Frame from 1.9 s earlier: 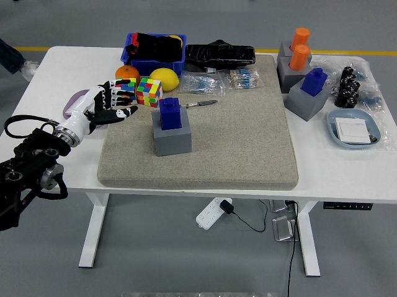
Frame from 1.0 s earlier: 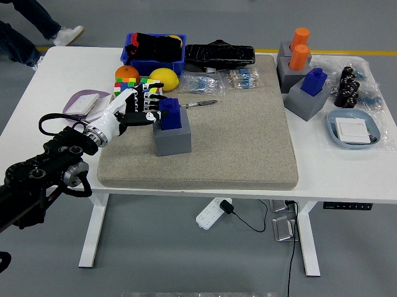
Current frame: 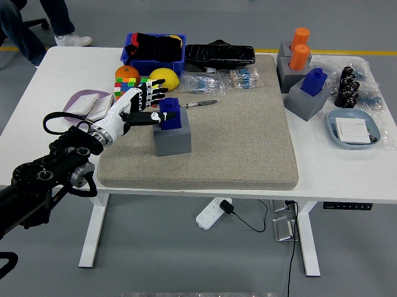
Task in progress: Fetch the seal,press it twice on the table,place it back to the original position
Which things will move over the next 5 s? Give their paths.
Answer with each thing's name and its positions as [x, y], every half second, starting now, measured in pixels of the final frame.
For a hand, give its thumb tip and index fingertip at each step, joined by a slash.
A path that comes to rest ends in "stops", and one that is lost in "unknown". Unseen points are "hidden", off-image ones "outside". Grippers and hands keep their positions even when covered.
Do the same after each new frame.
blue block seal: [171, 116] [171, 116] [170, 115] [169, 115] [169, 112] [161, 98] [137, 91] [123, 111] [123, 122] [125, 133] [127, 136]
black and white robot hand: [175, 114]/[164, 81] [172, 116]/[164, 85] [172, 116]/[164, 88] [171, 115]/[166, 92] [171, 112]/[166, 91] [162, 98]/[157, 78] [137, 91]/[129, 71] [124, 110]/[117, 92] [123, 121]/[115, 104] [126, 132]/[118, 115] [128, 136]/[121, 119]

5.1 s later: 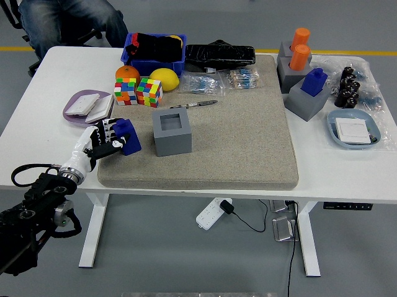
blue block seal: [128, 137] [130, 139] [130, 134] [133, 95] [162, 95] [168, 108] [170, 111] stops
black and white robot hand: [128, 136]/[122, 119] [131, 137]/[124, 121] [131, 132]/[124, 116] [134, 95]/[126, 76] [163, 95]/[157, 75] [169, 107]/[163, 87] [172, 110]/[165, 91] [173, 111]/[166, 92] stops

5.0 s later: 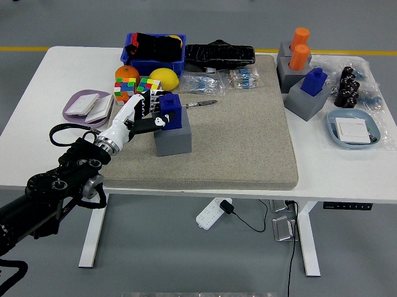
black and white robot hand: [174, 114]/[169, 93] [174, 118]/[171, 97] [184, 132]/[172, 93] [183, 123]/[170, 91] [184, 118]/[170, 86] [181, 110]/[167, 79] [175, 102]/[160, 72] [167, 93]/[152, 62] [154, 83]/[141, 52] [136, 75]/[117, 48] [120, 66]/[100, 43]

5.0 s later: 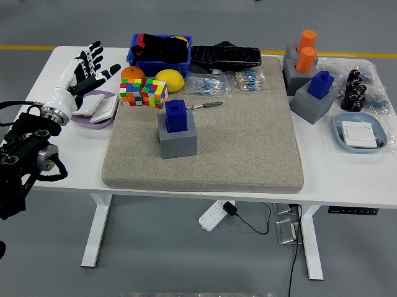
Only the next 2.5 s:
black and white robot hand: [120, 66]/[100, 43] [118, 66]/[98, 42] [112, 62]/[92, 40] [108, 60]/[88, 40] [106, 62]/[86, 41] [106, 65]/[86, 44]

